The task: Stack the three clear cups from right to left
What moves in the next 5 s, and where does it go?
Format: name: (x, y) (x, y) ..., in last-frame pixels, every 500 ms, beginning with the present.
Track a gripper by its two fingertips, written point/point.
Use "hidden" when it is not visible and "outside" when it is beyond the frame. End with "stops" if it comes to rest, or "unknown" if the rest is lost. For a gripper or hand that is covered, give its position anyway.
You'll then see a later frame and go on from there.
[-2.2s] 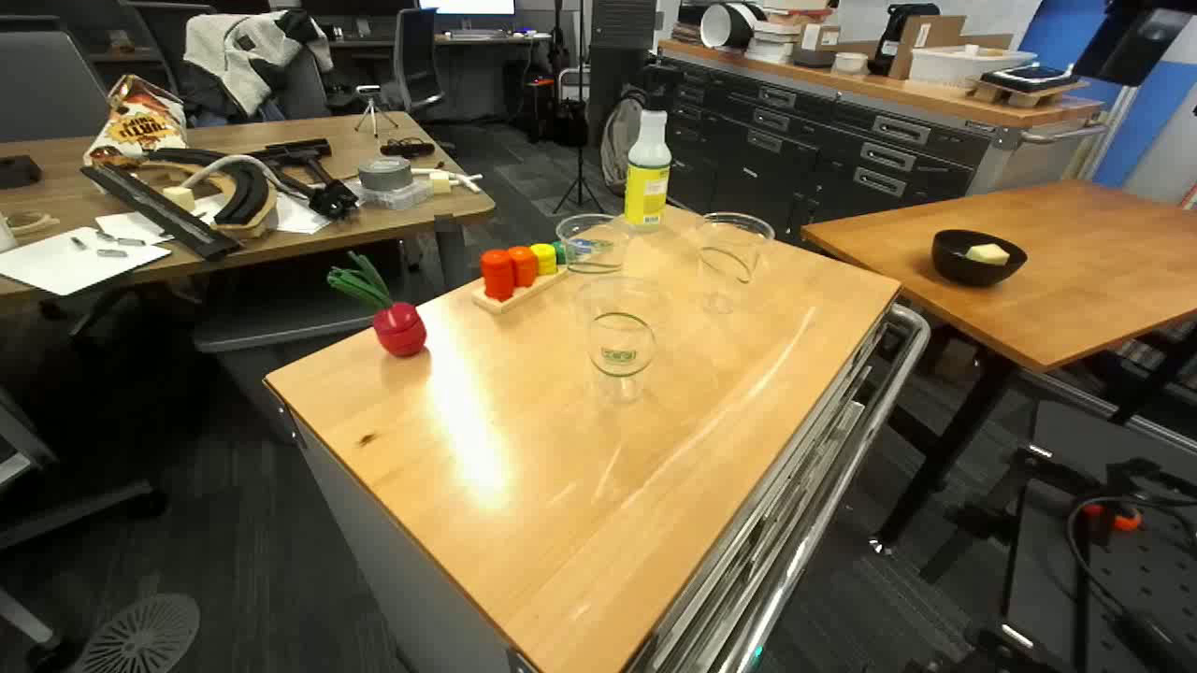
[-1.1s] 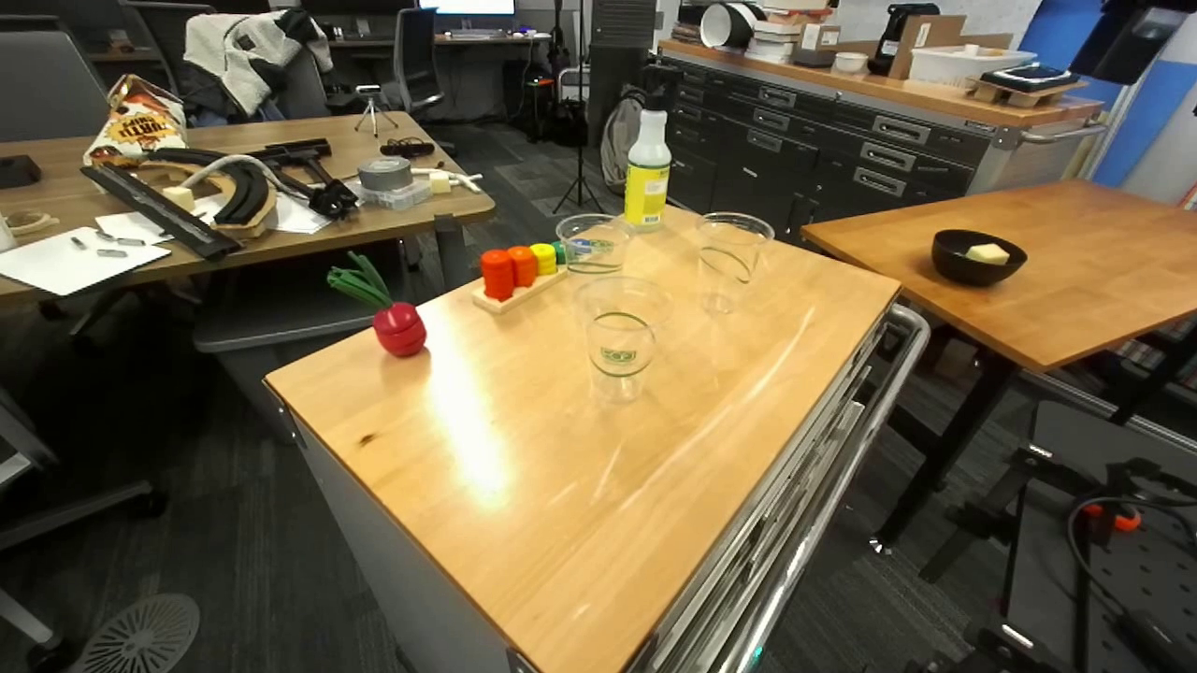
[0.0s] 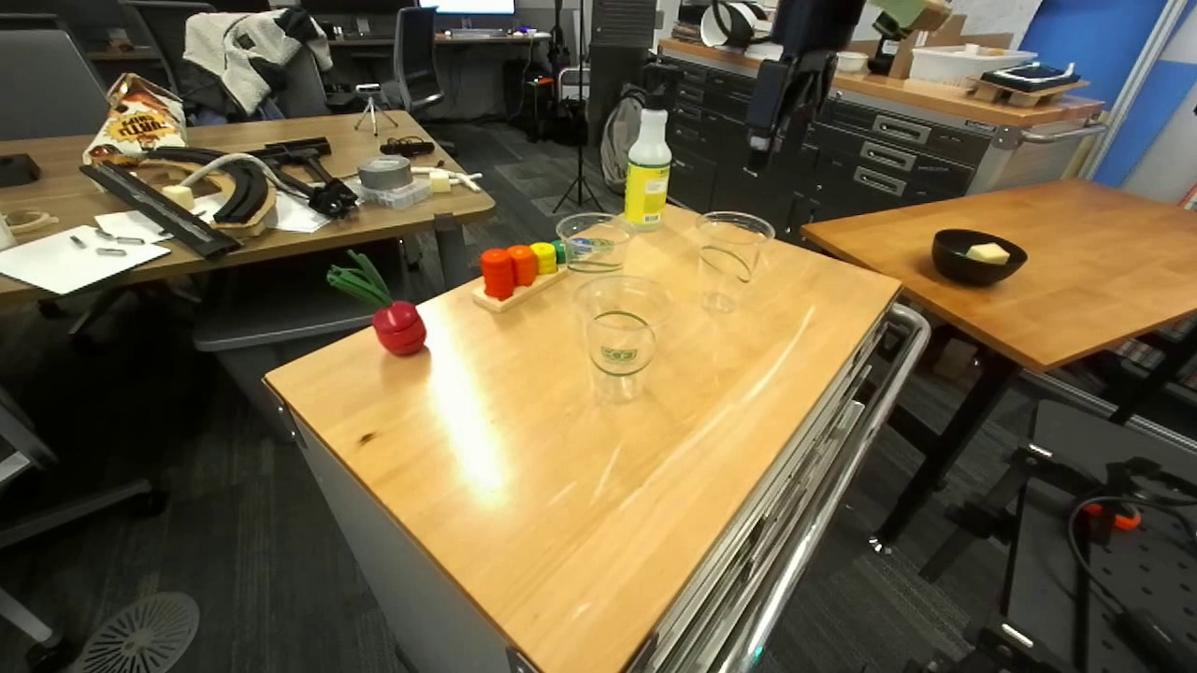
clear plastic cup: (729, 260) (729, 260) (729, 260) (726, 255) (723, 250) (696, 231) (653, 203) (609, 174) (597, 197) (600, 245) (600, 254)
gripper: (787, 160)/(757, 176) (764, 185)/(730, 202) (757, 222)/(725, 241) (752, 243)/(735, 253) (743, 249)/(741, 249) (746, 198)/(744, 198) (698, 109)/(696, 109) (629, 143)/(627, 143) (622, 180)/(620, 180) (634, 194)/(619, 195) (642, 181)/(600, 183)

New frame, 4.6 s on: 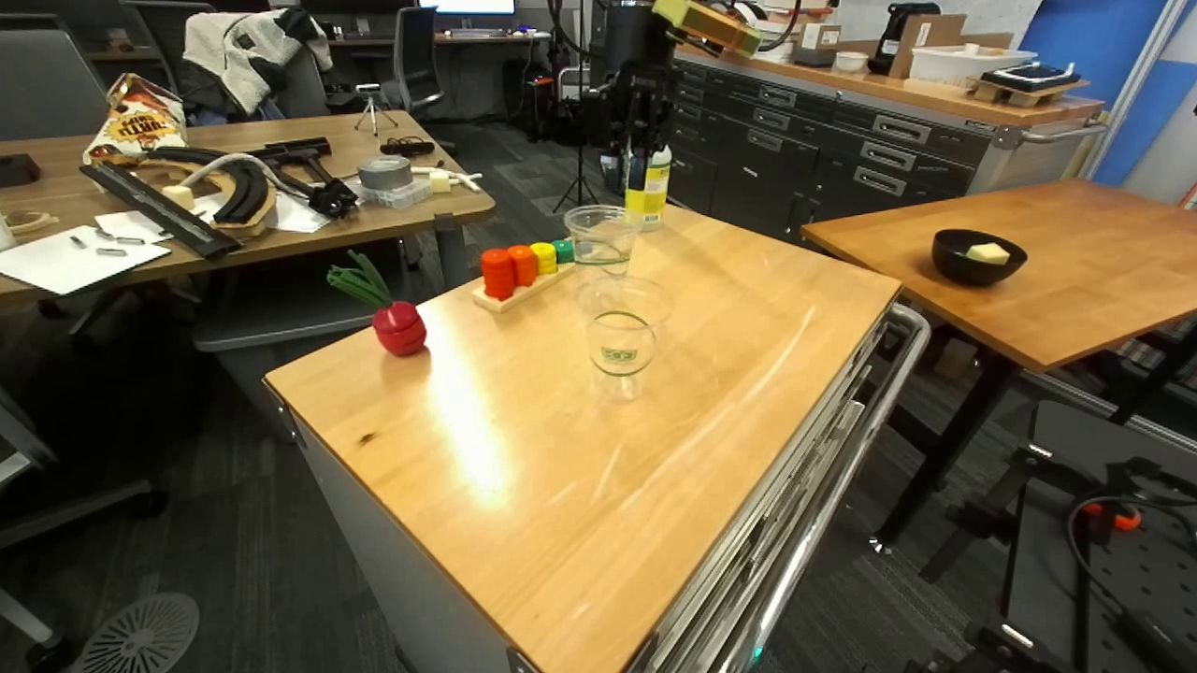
clear plastic cup: (600, 254) (600, 254) (599, 254) (599, 255) (602, 256) (616, 220) (629, 185) (654, 175) (668, 207) (646, 229) (643, 269)
clear plastic cup: (600, 262) (600, 262) (599, 262) (599, 262) (602, 264) (615, 229) (627, 193) (653, 185) (666, 216) (644, 238) (641, 279)
gripper: (636, 192)/(615, 194) (645, 179)/(598, 181) (655, 212)/(611, 219) (642, 230)/(611, 237) (631, 237)/(625, 238) (635, 234)/(631, 235) (653, 181)/(648, 181) (693, 140)/(688, 139) (700, 188)/(697, 188) (672, 197)/(669, 198) (671, 241)/(668, 241)

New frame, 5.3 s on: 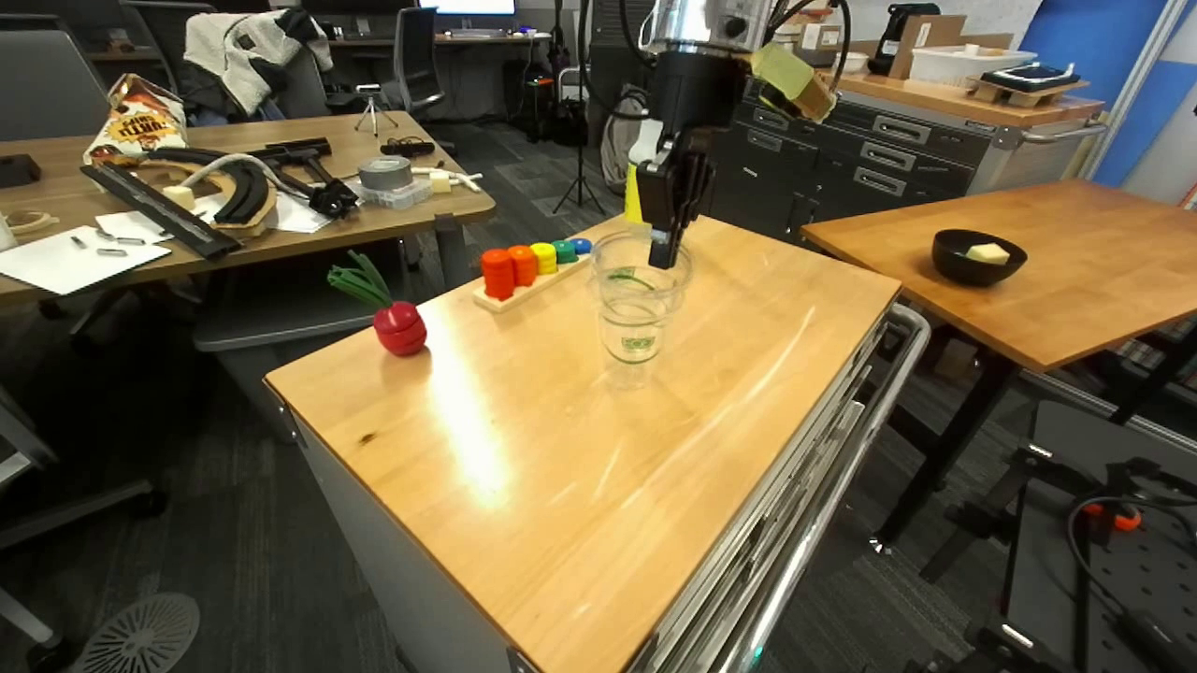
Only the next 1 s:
clear plastic cup: (638, 297) (627, 323) (627, 323)
clear plastic cup: (636, 307) (625, 331) (625, 331)
gripper: (663, 267)/(659, 269) (665, 258)/(642, 270) (719, 156)/(690, 168)

